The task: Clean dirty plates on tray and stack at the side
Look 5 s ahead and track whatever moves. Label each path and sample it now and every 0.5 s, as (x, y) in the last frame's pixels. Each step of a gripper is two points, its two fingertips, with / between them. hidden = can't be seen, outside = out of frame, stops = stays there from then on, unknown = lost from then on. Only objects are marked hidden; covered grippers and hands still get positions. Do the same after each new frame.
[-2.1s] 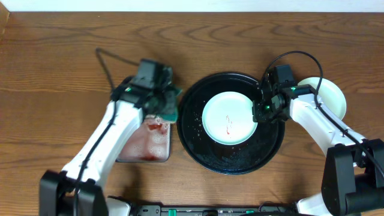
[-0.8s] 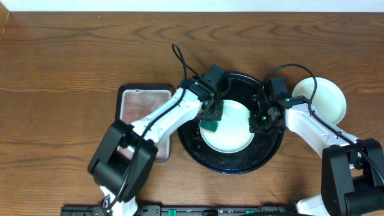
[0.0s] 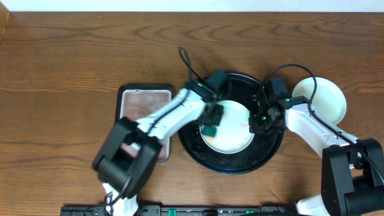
pale green plate: (227, 127) (227, 127) (226, 127) (244, 110) (253, 99) (254, 91) (255, 85) (258, 86) (297, 89) (310, 93) (315, 96)
green and yellow sponge: (211, 125) (164, 103) (157, 119) (160, 120) stops
robot's left gripper: (210, 121)/(212, 122) (165, 99)/(166, 98) (148, 115)/(166, 113) (155, 118)/(175, 116) (154, 117)/(176, 115) (154, 117)/(176, 115) (154, 117)/(176, 115) (154, 117)/(176, 115) (153, 118)/(176, 116) (153, 118)/(176, 116) (141, 117)/(164, 112)
robot's right gripper: (253, 128)/(253, 128) (252, 126)/(254, 126) (250, 122)/(250, 122) (265, 106)/(265, 106) (288, 92)/(288, 92) (277, 82)/(277, 82) (279, 77)/(279, 77) (281, 77)/(281, 77) (326, 92)/(326, 92) (340, 108)/(347, 114) (283, 97)/(303, 105)

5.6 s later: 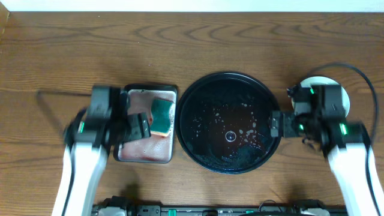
robot's left gripper: (124, 130)/(150, 126) (112, 135)/(141, 135) (112, 137)/(141, 137) (113, 138)/(141, 137) (113, 138)/(141, 137) (113, 138)/(141, 137) (112, 138)/(141, 137) (115, 126)/(142, 127) (116, 122)/(143, 124) stops
robot's right gripper: (267, 119)/(296, 118) (285, 126)/(321, 121) (283, 139)/(318, 134) (285, 120)/(322, 113) (275, 126)/(308, 120) stops

